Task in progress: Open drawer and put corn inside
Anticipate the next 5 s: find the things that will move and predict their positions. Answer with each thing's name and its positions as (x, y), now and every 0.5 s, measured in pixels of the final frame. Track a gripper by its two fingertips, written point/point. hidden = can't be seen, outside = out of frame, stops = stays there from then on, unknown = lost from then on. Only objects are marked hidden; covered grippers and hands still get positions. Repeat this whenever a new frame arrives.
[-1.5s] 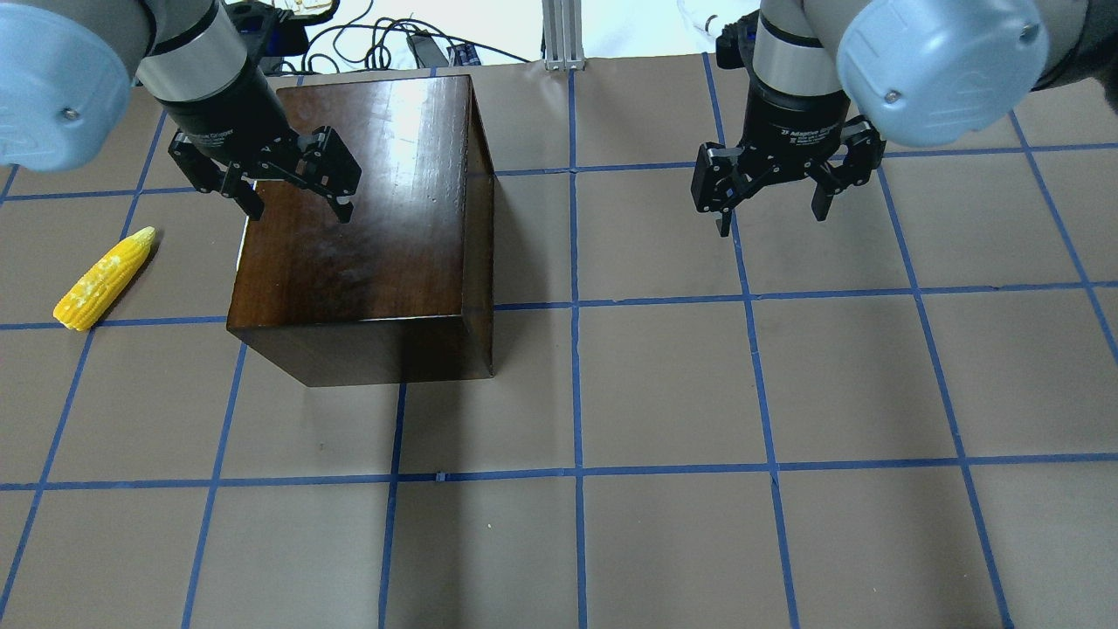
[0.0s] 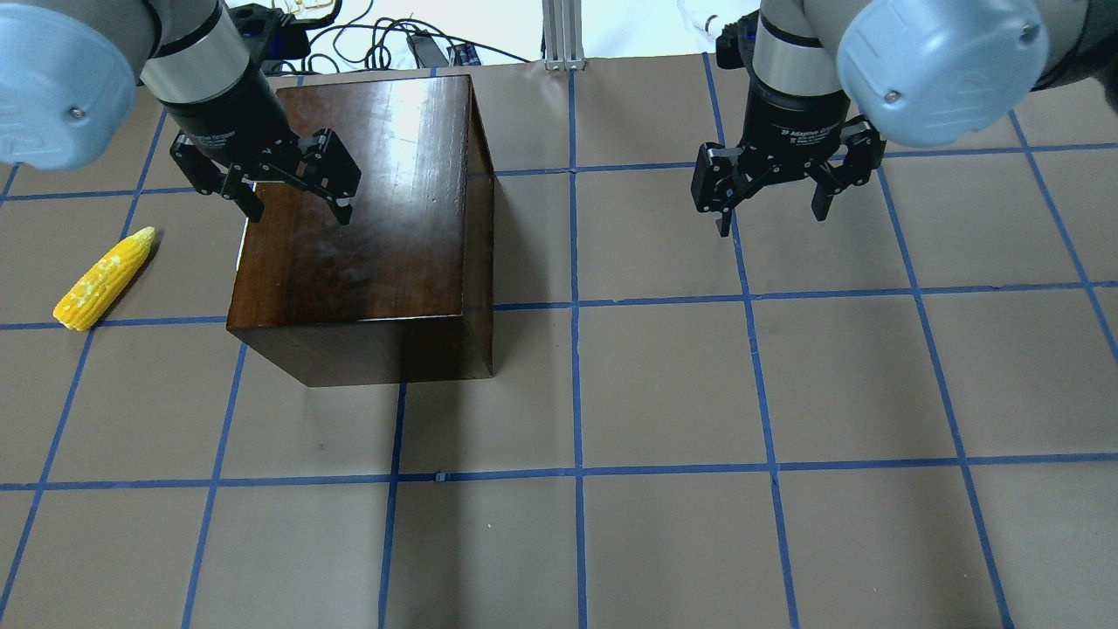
robot's left gripper: (265, 216)/(346, 217) (266, 216)/(346, 217) (267, 215)/(347, 217) (263, 214)/(343, 215) (217, 207)/(297, 202) (157, 201)/(235, 192) (107, 201)/(179, 190) (97, 210)/(161, 200) (127, 210)/(184, 201) (165, 217)/(215, 204) (193, 238)/(239, 223)

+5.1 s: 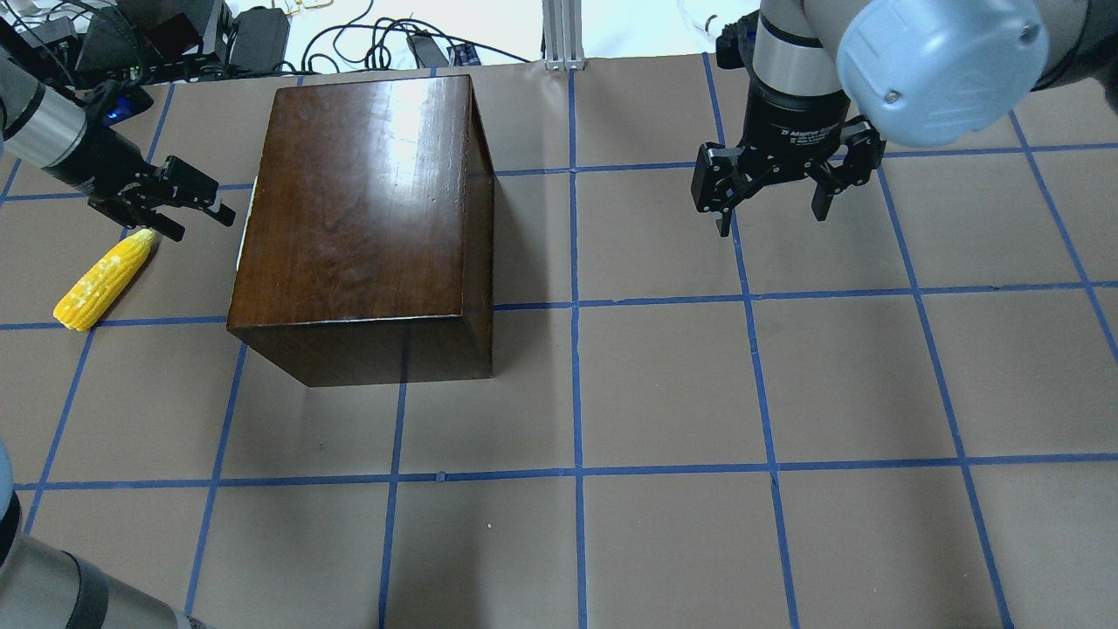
wooden drawer: (307, 227) (307, 227) (307, 227) (307, 227) (307, 227) (307, 227) (307, 227) (303, 227) (293, 228) (272, 229) (258, 230)
robot's left gripper: (200, 241)/(245, 224) (213, 245)/(255, 228) (222, 251)/(262, 232) (226, 255)/(266, 237) (235, 256)/(273, 237) (236, 255)/(274, 237) (234, 252)/(271, 235) (226, 251)/(265, 236) (204, 254)/(244, 241) (181, 256)/(223, 245) (164, 247)/(207, 239)

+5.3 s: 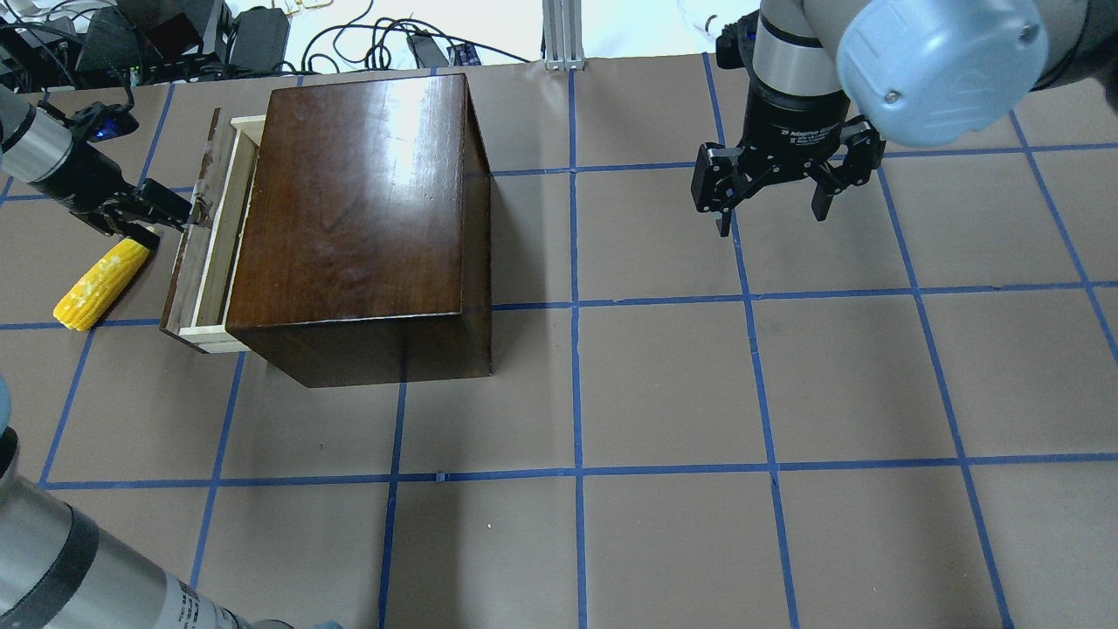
wooden drawer: (250, 231) (237, 231) (222, 232) (214, 232) stops
robot's left gripper: (159, 244)/(202, 237) (145, 243)/(188, 238) (133, 244)/(177, 239) (125, 241)/(169, 237) (118, 239)/(162, 236) (104, 232)/(151, 229) (59, 225)/(108, 229) (21, 239)/(64, 256) (43, 262)/(80, 286) (61, 277)/(96, 301) (73, 284)/(106, 307)

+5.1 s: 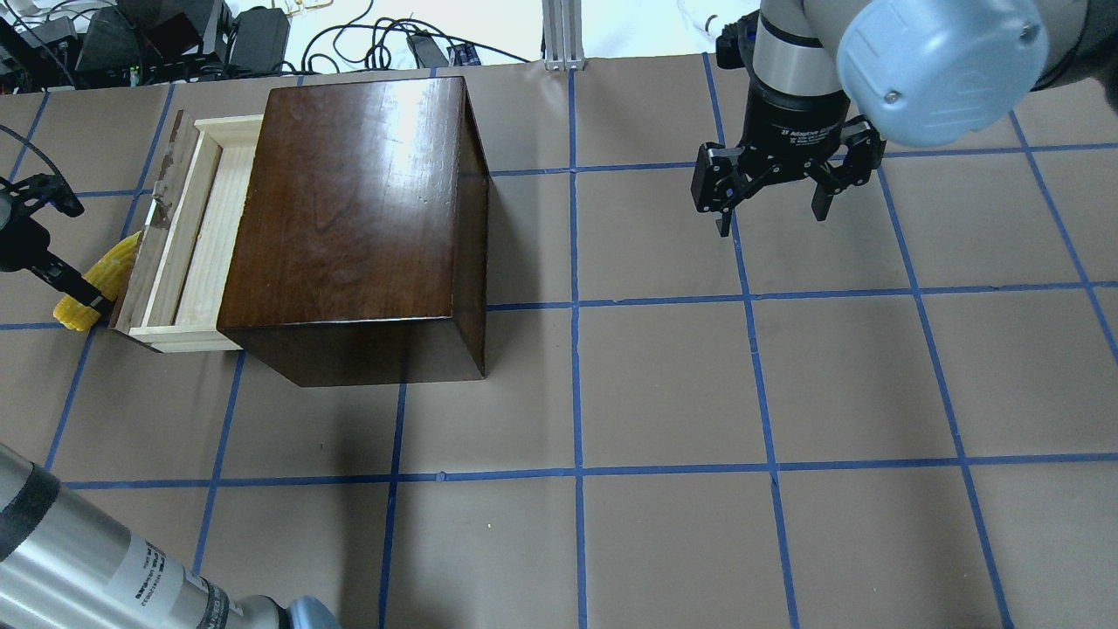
yellow corn cob: (105, 278) (105, 278) (95, 269) (68, 227) (64, 185) (88, 154) (149, 162) (193, 188) (210, 205) (221, 211) (223, 214)
robot's left gripper: (75, 285)/(107, 308) (83, 289)/(109, 306) (82, 284)/(97, 294) (52, 247)/(70, 255) (41, 202)/(57, 204) (84, 173)/(101, 173) (157, 188)/(174, 186) (195, 217)/(211, 215) (210, 227)/(225, 224) (218, 231)/(231, 228) (203, 230)/(244, 222)

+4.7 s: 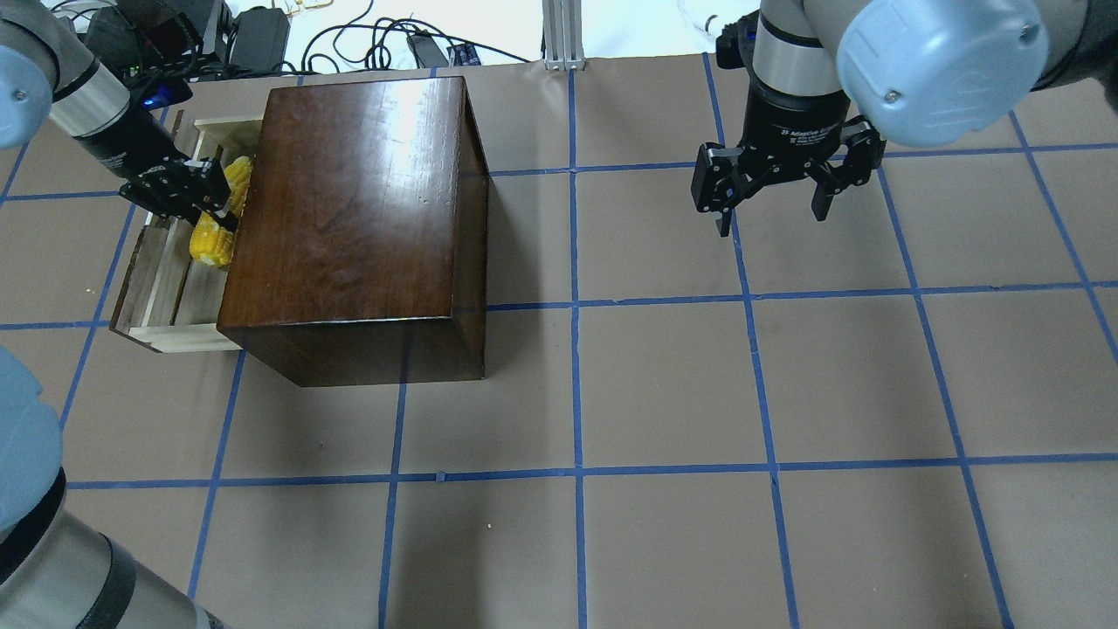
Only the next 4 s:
robot's left gripper: (213, 233)/(239, 228) (191, 224)/(244, 214) (168, 199)/(225, 190) (135, 168)/(199, 157) (175, 146)/(251, 141) (228, 176)/(307, 173) (282, 212)/(361, 212) (276, 227)/(356, 228) (271, 227)/(352, 228)

